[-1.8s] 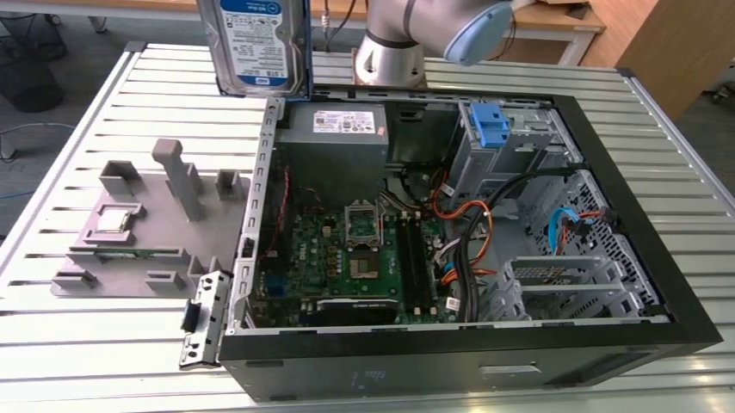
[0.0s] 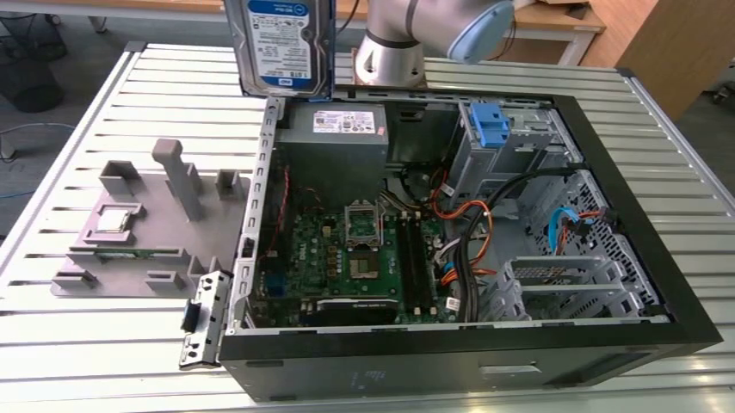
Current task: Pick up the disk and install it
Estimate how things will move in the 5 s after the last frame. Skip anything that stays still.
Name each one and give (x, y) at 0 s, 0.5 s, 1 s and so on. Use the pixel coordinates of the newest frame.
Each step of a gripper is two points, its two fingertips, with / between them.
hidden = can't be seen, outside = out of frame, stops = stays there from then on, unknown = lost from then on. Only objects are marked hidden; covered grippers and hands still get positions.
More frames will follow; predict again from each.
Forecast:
hard disk in blue caddy: (279, 18) (286, 19) (293, 20) (301, 21) (309, 22) (316, 23) (323, 23) (330, 24) (336, 25) (343, 26) (350, 26)

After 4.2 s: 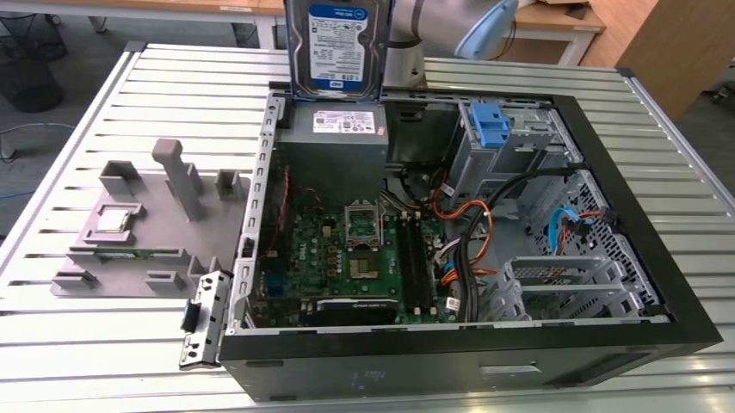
hard disk in blue caddy: (339, 25) (346, 26) (352, 27) (359, 28) (366, 28) (372, 29) (378, 30) (384, 30) (391, 31) (398, 32) (404, 33)
gripper: outside outside outside outside/(358, 0) outside/(367, 1) outside/(376, 2) outside/(382, 3) outside/(388, 3) outside/(394, 4) outside/(401, 5) outside/(410, 7)

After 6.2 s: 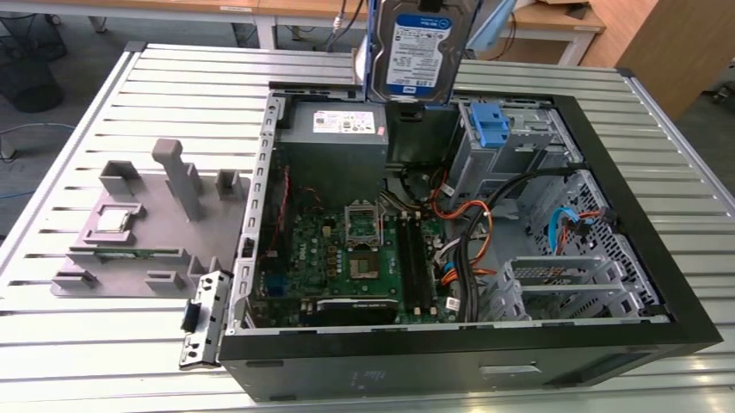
hard disk in blue caddy: (420, 34) (427, 37) (432, 40) (434, 45) (436, 50) (438, 55) (440, 61) (442, 66) (444, 71) (446, 77) (447, 82)
gripper: outside/(427, 9) outside/(436, 11) (436, 2)/(439, 15) (439, 10)/(441, 23) (440, 14)/(443, 27) (441, 18)/(444, 32) (443, 23)/(445, 37) (444, 29)/(447, 44) (446, 34)/(449, 49) (448, 39)/(451, 55) (450, 44)/(453, 60)

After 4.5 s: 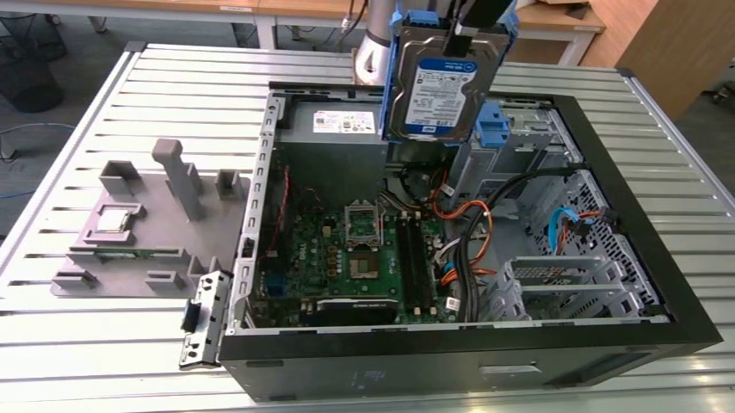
hard disk in blue caddy: (446, 77) (447, 82) (448, 86) (450, 91) (451, 94) (453, 98) (454, 102) (456, 107) (457, 113) (459, 119) (461, 124)
gripper: (448, 39)/(451, 55) (450, 44)/(453, 60) (451, 49)/(455, 66) (453, 53)/(456, 70) (454, 57)/(458, 74) (456, 61)/(459, 79) (457, 65)/(460, 83) (458, 69)/(462, 88) (460, 75)/(464, 94) (462, 80)/(466, 100) (464, 87)/(468, 107)

